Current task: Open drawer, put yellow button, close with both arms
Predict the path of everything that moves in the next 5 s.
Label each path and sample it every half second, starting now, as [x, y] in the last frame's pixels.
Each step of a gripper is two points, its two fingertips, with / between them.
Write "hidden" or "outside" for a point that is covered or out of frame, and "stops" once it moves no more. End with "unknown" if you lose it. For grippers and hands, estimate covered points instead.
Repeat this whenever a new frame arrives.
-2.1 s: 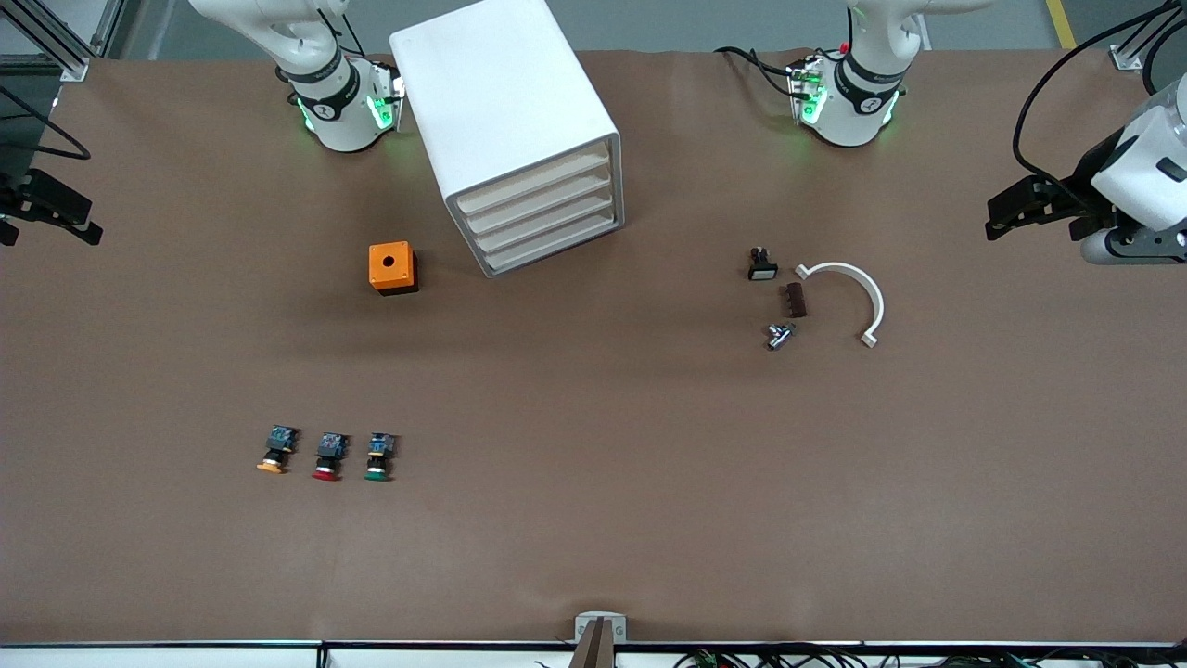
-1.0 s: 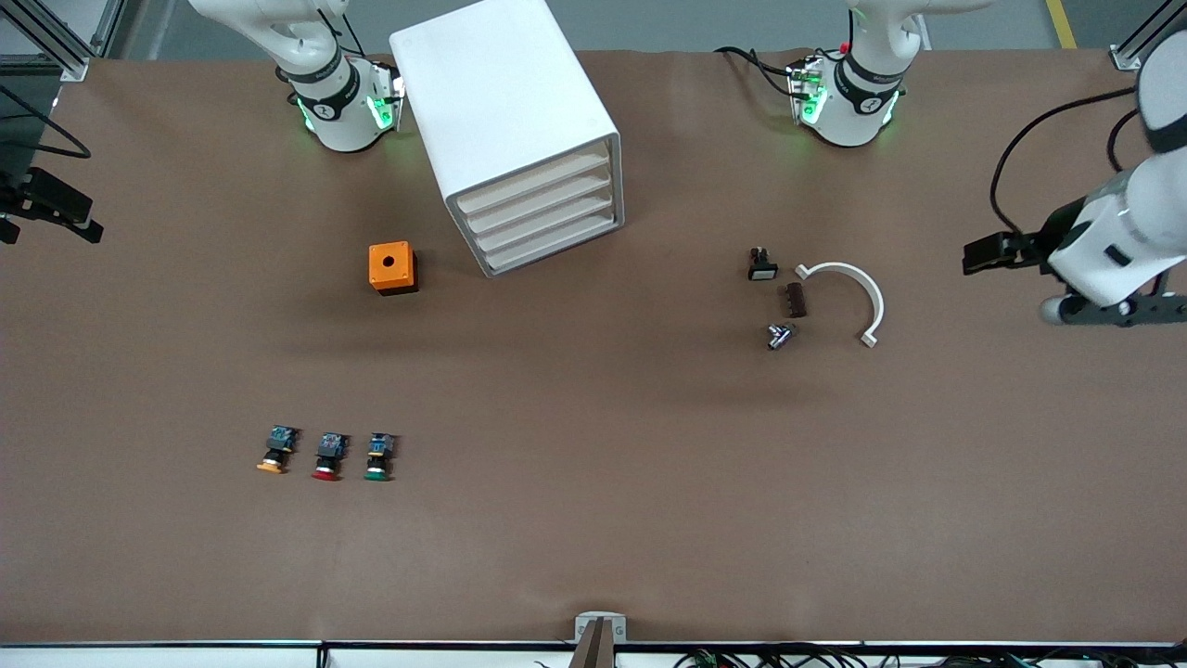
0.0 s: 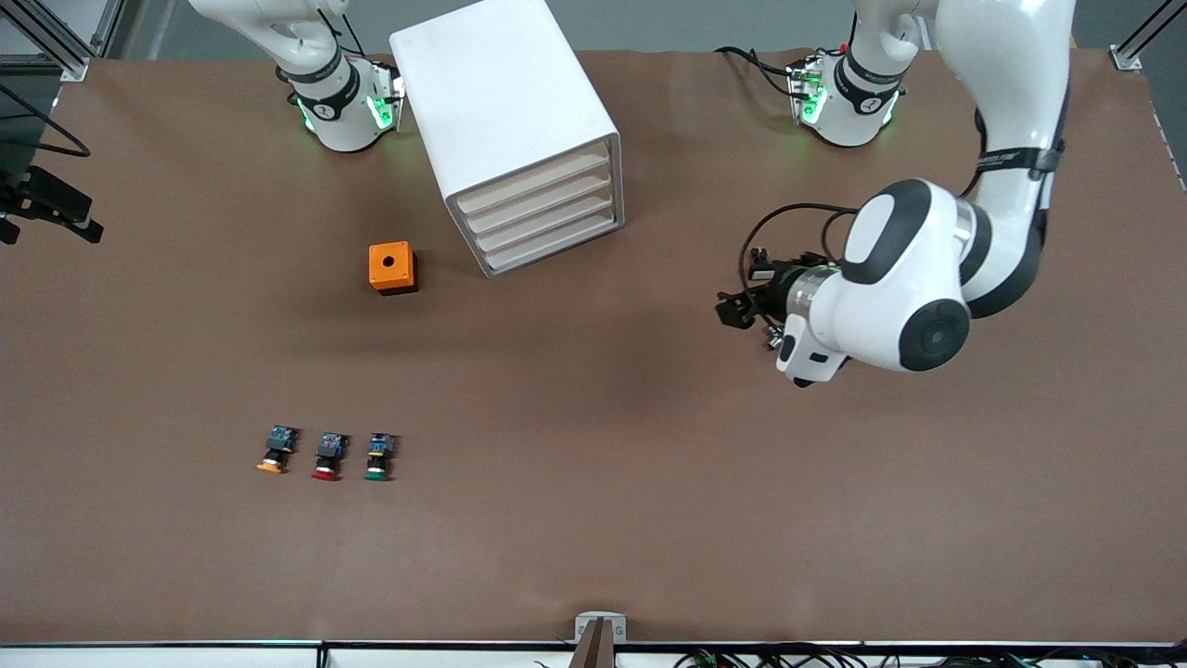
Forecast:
yellow push button: [278, 449] [278, 449] [278, 449] [278, 449] [278, 449] [278, 449] [278, 449] [278, 449] [278, 449] [277, 444] [290, 411]
white cabinet drawer: [510, 115] [510, 115] [510, 115] [510, 115] [510, 115] [510, 115] [510, 115] [510, 115] [510, 115] [524, 151] [540, 191]
robot's left gripper: [720, 297]/[769, 265] [633, 278]/[656, 226] [598, 258]/[603, 211] [581, 233]/[580, 206] [573, 220]/[571, 197] [561, 201]/[558, 179] [552, 179]/[548, 161] [545, 162]/[544, 157] [546, 162]/[545, 159] [560, 195]/[560, 192] [575, 236]/[575, 232]
robot's right gripper: [19, 237]/[97, 236] [20, 237]/[98, 236] [20, 237]/[98, 236] [24, 244]/[101, 244] [119, 368]/[184, 366] [187, 424]/[241, 426] [227, 447]/[277, 451] [250, 445]/[296, 450] [263, 444]/[298, 448] [272, 444]/[292, 446] [280, 411]/[299, 420]

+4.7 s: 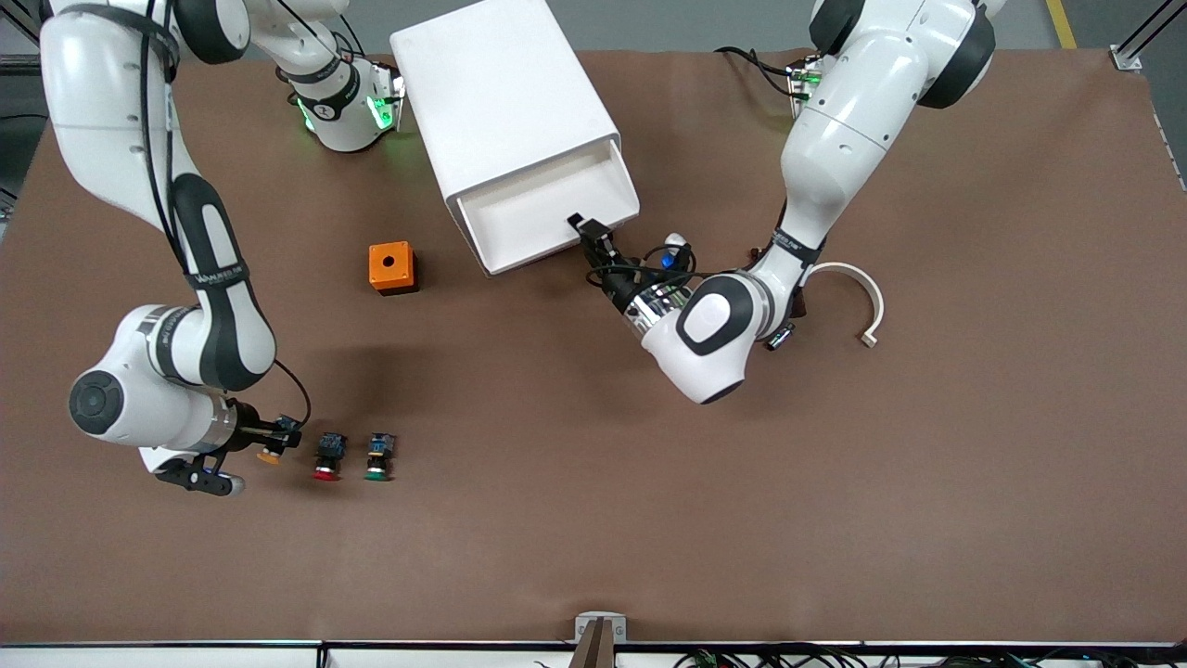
yellow push button: [278, 440] [300, 386] [413, 307] [519, 233] [569, 206] [592, 210] [592, 212] [592, 212] hidden hidden hidden
white cabinet drawer: [534, 176] [545, 204] [545, 204] [545, 204] [545, 204] [545, 204] [545, 204] [545, 204] [545, 203] [539, 188] [528, 163]
robot's left gripper: [570, 217]/[569, 213] [581, 247]/[580, 242] [581, 263]/[582, 240] [581, 288]/[597, 243] [592, 309]/[623, 261] [633, 344]/[674, 306] [632, 373]/[680, 343] [602, 353]/[653, 326] [567, 314]/[619, 293] [542, 271]/[593, 250] [522, 236]/[571, 214]
robot's right gripper: [274, 433]/[294, 438] [304, 376]/[324, 388] [417, 282]/[436, 298] [520, 227]/[534, 246] [573, 198]/[584, 217] [591, 201]/[601, 220] [552, 200]/[581, 244] [422, 245]/[470, 282] [238, 282]/[304, 296] [132, 298]/[200, 301] [89, 297]/[158, 302]

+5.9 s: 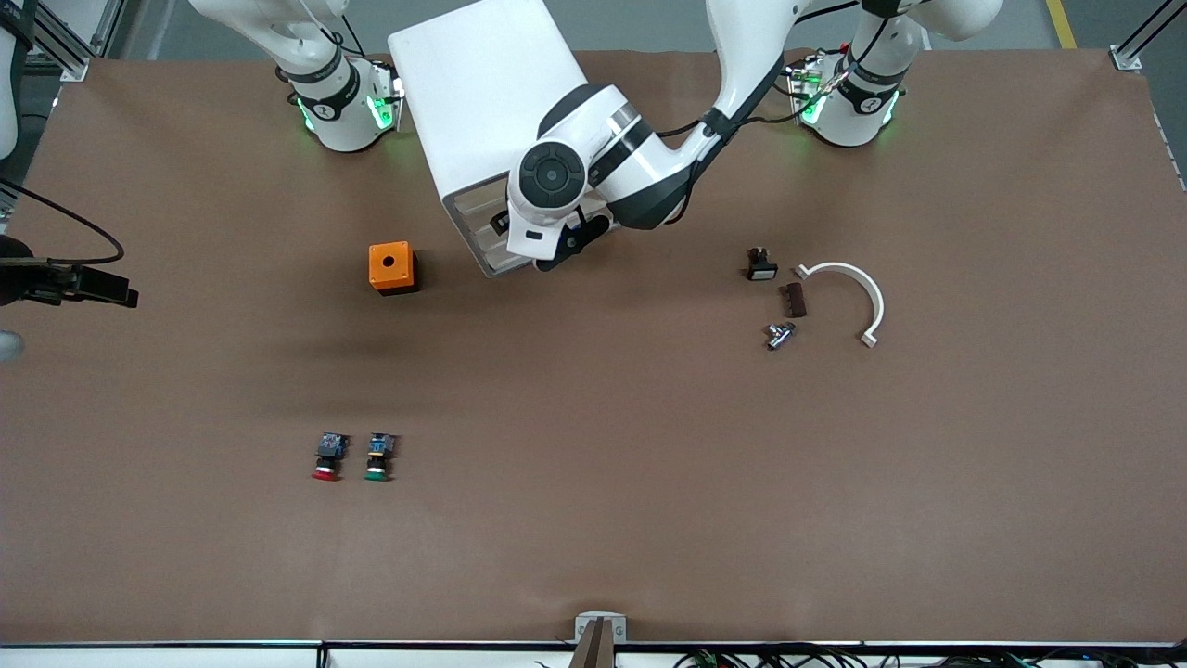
robot's left gripper: [509, 218]/[551, 188] [508, 236]/[550, 204] [593, 322]/[638, 284] [771, 310]/[827, 280] [899, 304]/[962, 283] [971, 264]/[1044, 258] [978, 233]/[1049, 231] [982, 232]/[1054, 230] [1006, 252]/[1083, 251] stops
robot's right gripper: [62, 297]/[132, 299] [59, 297]/[130, 299] [49, 297]/[122, 300] [16, 269]/[93, 272] [12, 236]/[91, 238] [12, 236]/[91, 237] [12, 237]/[91, 238] [5, 242]/[84, 244] stops

